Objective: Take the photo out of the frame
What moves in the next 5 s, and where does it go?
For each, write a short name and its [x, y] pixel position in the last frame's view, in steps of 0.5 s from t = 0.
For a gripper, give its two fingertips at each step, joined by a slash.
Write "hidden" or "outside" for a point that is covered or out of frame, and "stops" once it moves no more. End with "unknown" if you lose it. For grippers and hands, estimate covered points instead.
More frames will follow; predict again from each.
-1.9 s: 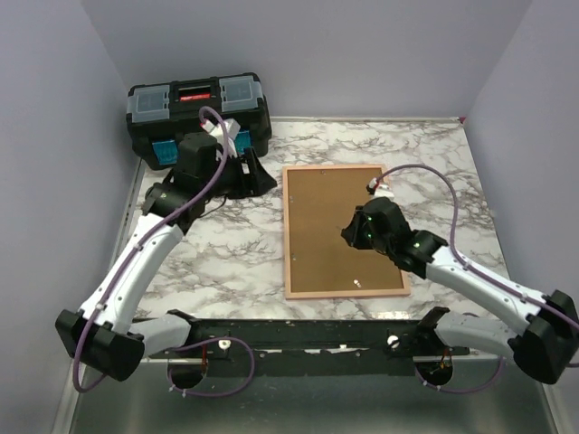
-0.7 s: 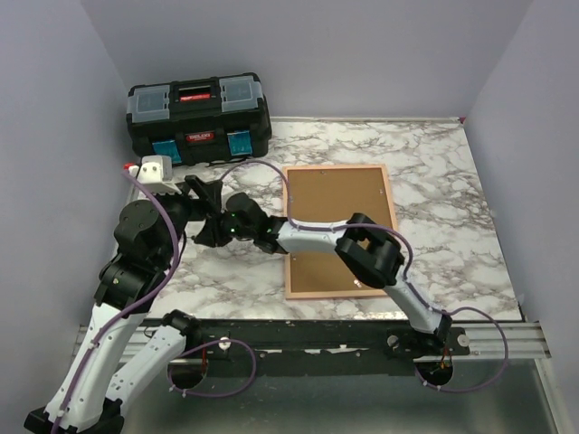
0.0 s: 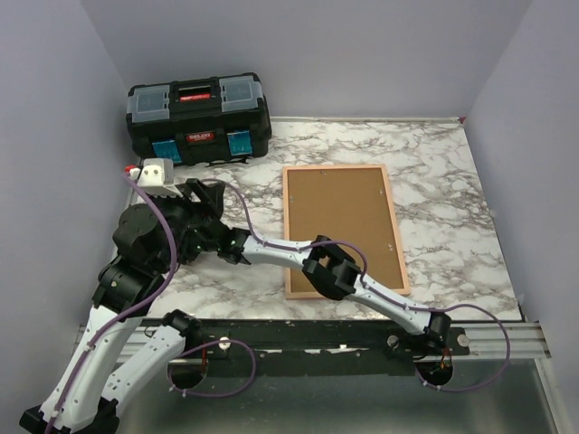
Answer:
robot's left gripper: [195, 182]/[222, 182] [191, 183]/[219, 182] [176, 183]/[206, 179] [202, 181]/[230, 179] [268, 217]/[287, 215] [285, 240]/[300, 236] [280, 244]/[292, 242] [286, 244]/[290, 244] [281, 241]/[285, 241] stops
robot's right gripper: [167, 259]/[172, 253] [164, 259]/[181, 240] [192, 246]/[214, 227] [274, 272]/[302, 261] [314, 264]/[346, 261] [315, 264]/[347, 262] [317, 264]/[349, 262] [315, 268]/[347, 265] [278, 263]/[309, 254] [277, 265]/[289, 263] [283, 264]/[289, 263]

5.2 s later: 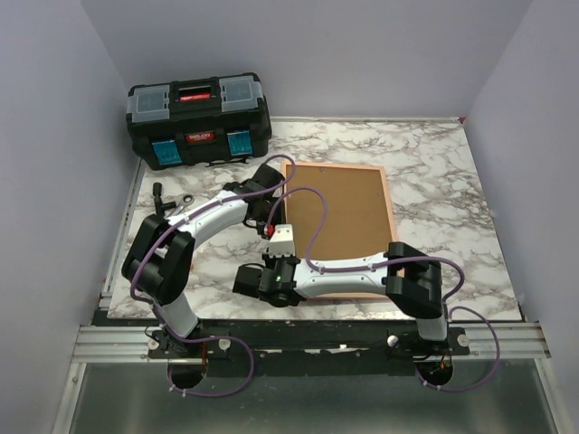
pink picture frame: [337, 230] [340, 228] [340, 226] [341, 225] [342, 223] [338, 218] [334, 215] [334, 212] [335, 212] [334, 211] [332, 201]
brown backing board: [337, 230] [340, 228] [340, 226] [341, 225] [342, 223] [338, 218] [335, 215] [335, 212] [335, 212] [335, 211] [333, 201]
robot's left gripper: [284, 241]/[288, 240] [272, 225]/[295, 219] [274, 246]/[294, 233] [293, 232]/[300, 227] [296, 229]/[300, 226] [292, 221]/[297, 218] [292, 215]/[297, 211] [292, 216]/[297, 212] [294, 216]/[299, 212] [295, 213]/[300, 209] [295, 197]/[300, 193]
robot's right gripper: [283, 264]/[288, 264] [287, 265]/[292, 264] [286, 260]/[291, 259] [288, 259]/[293, 259] [281, 258]/[300, 255] [274, 243]/[306, 231] [283, 244]/[311, 234] [293, 240]/[312, 234] [295, 240]/[313, 233] [273, 239]/[308, 228] [279, 248]/[312, 233]

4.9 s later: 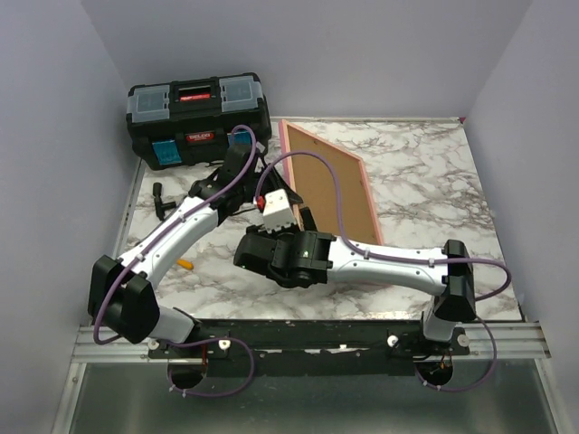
pink picture frame: [332, 203] [331, 192] [330, 189] [329, 188] [327, 187] [329, 185] [337, 178] [377, 170] [387, 188] [382, 196] [379, 201]
coastal photo print: hidden hidden hidden hidden hidden hidden hidden [385, 169] [387, 189] [386, 200] [386, 203]
brown backing board: [333, 203] [332, 192] [331, 189] [330, 188] [328, 187] [330, 185] [339, 178] hidden hidden [389, 205] [390, 207]
robot's left gripper: [295, 203]/[300, 199] [294, 188]/[299, 184] [294, 182]/[299, 178] [292, 182]/[297, 179] [292, 181]/[297, 177] [290, 179]/[301, 171] [248, 161]/[267, 149] [245, 168]/[265, 158] [249, 171]/[268, 161] [254, 179]/[271, 169] [267, 187]/[285, 181]
robot's right gripper: [271, 241]/[305, 230] [281, 242]/[313, 221] [300, 248]/[324, 226] [301, 229]/[322, 214] [306, 224]/[312, 220] [309, 223]/[315, 219] [319, 214]/[327, 210] [372, 191]/[380, 193] [394, 216]/[406, 234] [414, 244]/[422, 275] [370, 217]/[402, 231]

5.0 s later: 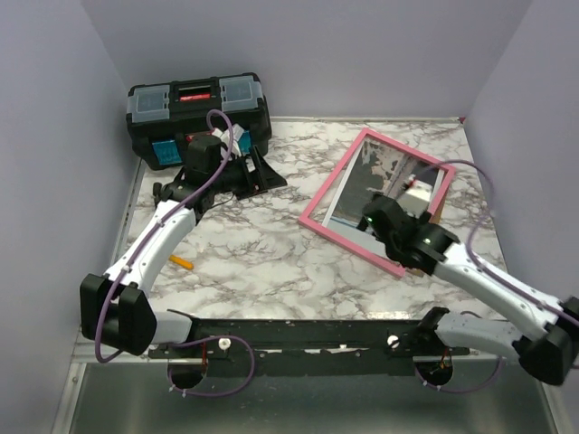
pink picture frame: [379, 201] [379, 201] [383, 203] [383, 203] [383, 203] [383, 202] [383, 194] [319, 219] [279, 236] [254, 235] [254, 235]
robot's right gripper: [369, 216]/[400, 229] [378, 201]/[404, 217] [393, 221]/[417, 238] [410, 205]/[433, 220] [419, 219]/[438, 231] [428, 225]/[433, 228] [427, 216]/[429, 216] [374, 228]/[376, 228] [324, 244]/[326, 244] [301, 245]/[312, 248] [325, 217]/[346, 223]

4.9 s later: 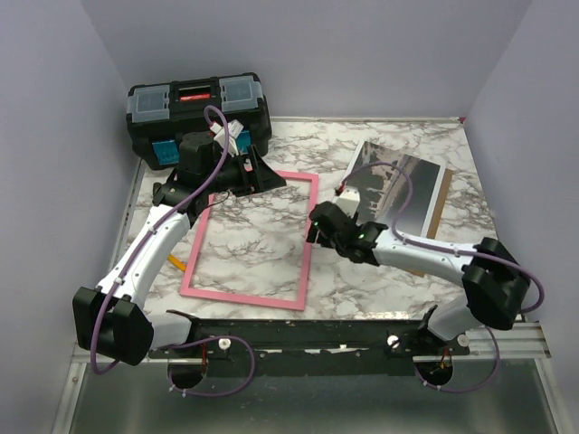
robot's left gripper: [267, 184]/[284, 181] [268, 184]/[285, 180] [273, 184]/[289, 180] [304, 214]/[318, 209] [319, 209]/[337, 205] [321, 209]/[341, 207] [324, 206]/[343, 204] [319, 213]/[343, 209] [322, 223]/[344, 218] [328, 225]/[343, 222] [334, 219]/[343, 215]
robot's right gripper: [312, 230]/[333, 234] [325, 198]/[353, 205] [325, 204]/[353, 206] [359, 215]/[387, 222] [383, 230]/[394, 236] [382, 231]/[392, 237] [378, 231]/[388, 236] [377, 226]/[387, 232] [378, 229]/[388, 235] [370, 239]/[380, 244] [366, 237]/[375, 242]

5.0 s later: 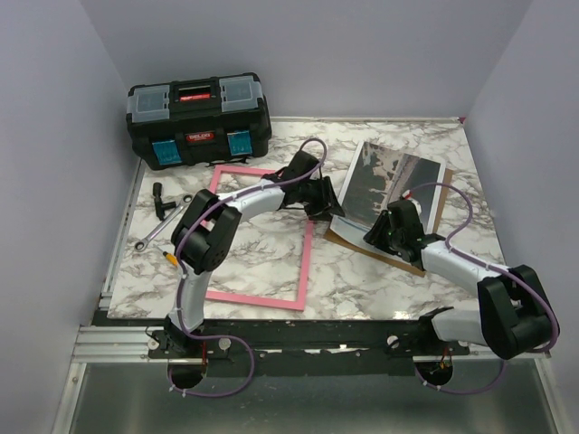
coastal photo print: [389, 201] [390, 201] [393, 200] [394, 198] [394, 198] [394, 198] [393, 197] [393, 196] [393, 195] [388, 202] [382, 219]
robot's left gripper: [334, 219]/[344, 214] [340, 220]/[347, 214] [344, 214]/[345, 213] [341, 208]/[341, 208] [341, 210]/[342, 209] [342, 210]/[342, 209] [342, 209]/[342, 209] [342, 209]/[342, 209] [342, 210]/[342, 209] [331, 216]/[346, 205] [325, 213]/[345, 202]
robot's right gripper: [366, 237]/[375, 242] [365, 237]/[375, 242] [350, 230]/[370, 234] [344, 234]/[353, 233] [346, 241]/[355, 238] [353, 237]/[362, 235] [355, 234]/[364, 232] [353, 231]/[364, 228] [361, 227]/[363, 226] [355, 228]/[355, 228] [350, 240]/[350, 240]

